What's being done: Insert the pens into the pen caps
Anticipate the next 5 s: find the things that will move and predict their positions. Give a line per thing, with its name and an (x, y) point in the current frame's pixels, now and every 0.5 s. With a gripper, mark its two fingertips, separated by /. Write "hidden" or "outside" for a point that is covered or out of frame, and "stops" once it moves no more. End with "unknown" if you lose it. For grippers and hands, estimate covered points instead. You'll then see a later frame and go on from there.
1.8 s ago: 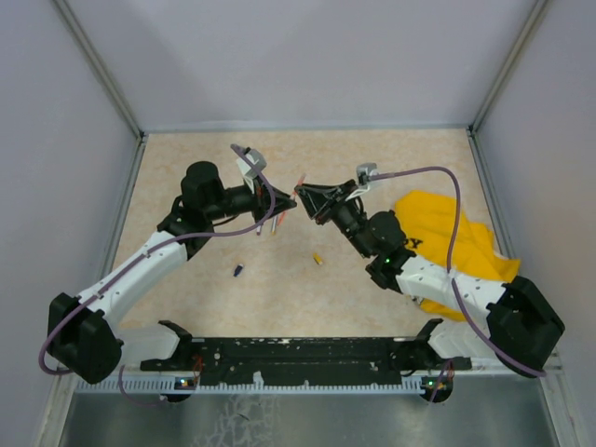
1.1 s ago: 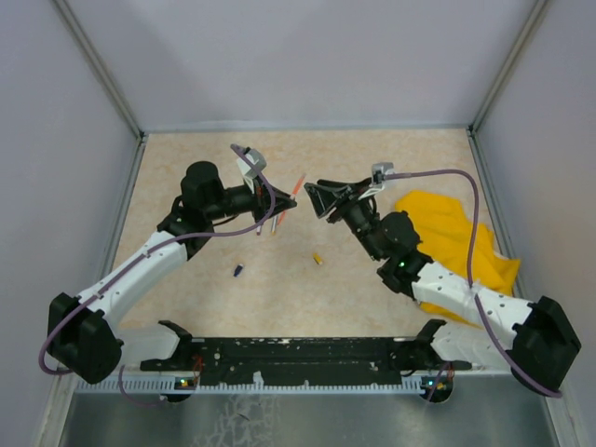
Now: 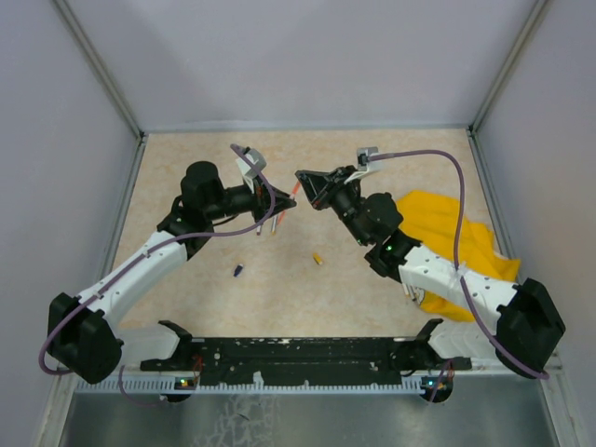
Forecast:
orange pen: (292, 198) (288, 210) (284, 222) (285, 229) (286, 227) (288, 208) (289, 197) (291, 197) (291, 197) (312, 208) (317, 216)
robot's left gripper: (296, 201)/(296, 201) (294, 205)/(294, 205) (290, 224)/(290, 224) (288, 232)/(288, 232) (293, 222)/(293, 222) (294, 202)/(294, 202) (296, 201)/(296, 201) (296, 201)/(296, 201) (293, 195)/(297, 203) (286, 188)/(293, 201) (283, 184)/(291, 197)
robot's right gripper: (299, 171)/(300, 171) (297, 179)/(298, 178) (288, 198)/(289, 198) (286, 208)/(287, 208) (290, 204)/(293, 203) (294, 206)/(301, 203) (287, 216)/(294, 211) (283, 209)/(286, 207) (285, 207)/(286, 206) (318, 217)/(319, 216) (335, 224)/(336, 222)

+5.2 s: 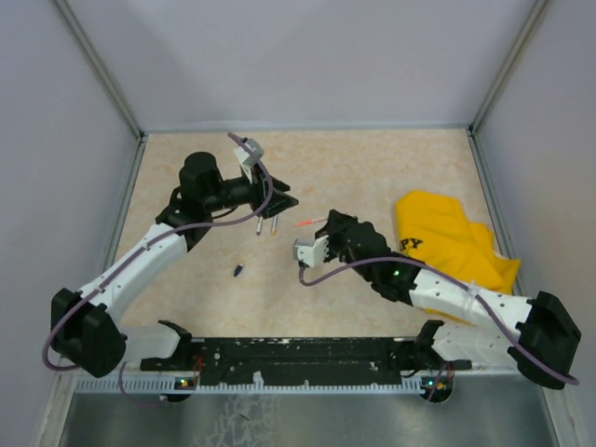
orange pen: (319, 220) (313, 205) (309, 203) (303, 205) (300, 205) (293, 195) (281, 183) (277, 180) (280, 183) stops
robot's left gripper: (290, 189)/(298, 201) (297, 197)/(303, 209) (300, 202)/(304, 212) (302, 210)/(302, 210) (302, 209)/(302, 209) (299, 199)/(299, 199) (280, 182)/(280, 182) (281, 183)/(281, 183) (287, 190)/(287, 190) stops
robot's right gripper: (330, 213)/(330, 211) (321, 195)/(320, 194) (314, 192)/(313, 191) (305, 197)/(304, 196) (306, 198)/(303, 192) (330, 209)/(336, 195) (323, 232)/(341, 221) (301, 193)/(315, 195) (288, 172)/(294, 175) (287, 174)/(287, 174) (285, 174)/(286, 174)

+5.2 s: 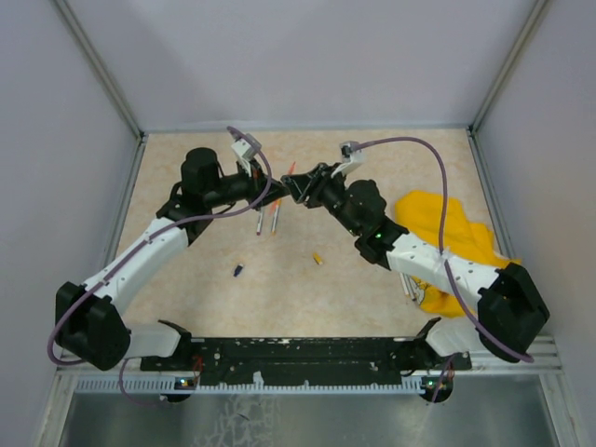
orange pen: (283, 187) (266, 175) (253, 172) stops
robot's left gripper: (289, 190)/(289, 190) (271, 179)/(271, 179) (258, 173)/(258, 173) stops
robot's right gripper: (284, 176)/(293, 175) (296, 222)/(312, 215) (254, 274)/(270, 257) (237, 275)/(251, 256) (230, 276)/(242, 258) (234, 279)/(245, 262) (232, 277)/(242, 262) (235, 273)/(242, 264) (252, 274)/(259, 266) (269, 263)/(280, 252) (264, 254)/(279, 241)

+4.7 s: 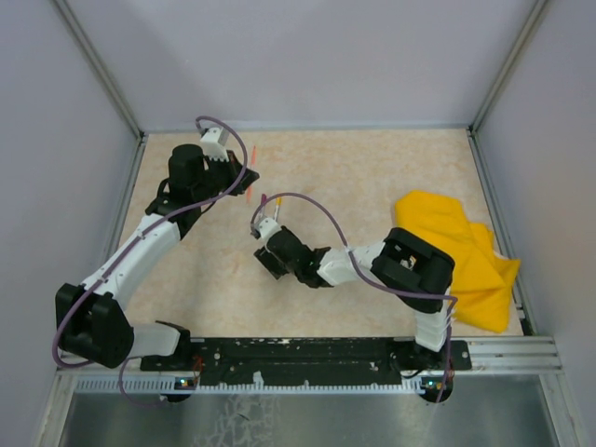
orange pen: (251, 172) (249, 173) (249, 173) (249, 173) (249, 173) (249, 173) (249, 173) (249, 173) (249, 173) (250, 172) (252, 155)
robot's left gripper: (256, 174)/(256, 174) (254, 174)/(254, 174) (254, 173)/(254, 173) (254, 173)/(254, 173) (254, 173)/(254, 173) (254, 173)/(254, 173) (254, 173)/(254, 173) (254, 173)/(254, 173) (254, 173)/(254, 173) (255, 174)/(255, 174) (257, 154)/(257, 154)
robot's right gripper: (270, 262)/(283, 249) (258, 253)/(275, 240) (236, 272)/(251, 261) (232, 268)/(249, 259) (231, 265)/(247, 258) (233, 268)/(247, 261) (234, 271)/(245, 265) (243, 270)/(246, 269) (261, 281)/(263, 280) (300, 272)/(302, 271) (341, 274)/(343, 274)

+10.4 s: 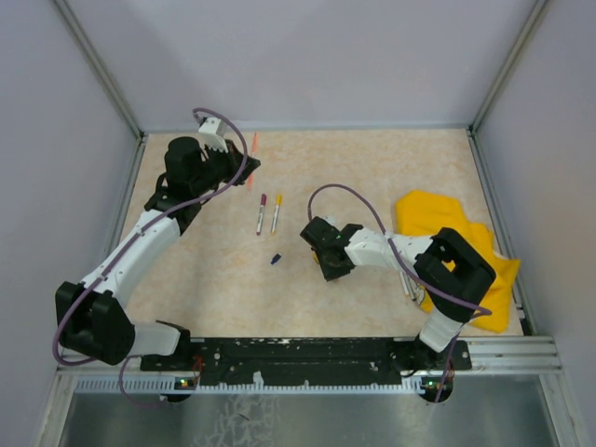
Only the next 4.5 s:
orange pen: (252, 162) (255, 163) (284, 179) (306, 199) (315, 210) stops
clear pen cap: hidden hidden hidden (362, 188) (358, 184) (348, 182) (343, 182) (340, 183) stops
robot's left gripper: (257, 161)/(257, 161) (257, 161)/(257, 161) (288, 177)/(288, 177) (312, 201)/(312, 201) (322, 214)/(322, 214) stops
robot's right gripper: (332, 277)/(336, 275) (335, 276)/(337, 275) (340, 240)/(341, 240) (354, 204)/(356, 204) (358, 182)/(359, 182) (346, 180)/(347, 179) (341, 182)/(342, 182) (338, 183)/(340, 183) stops

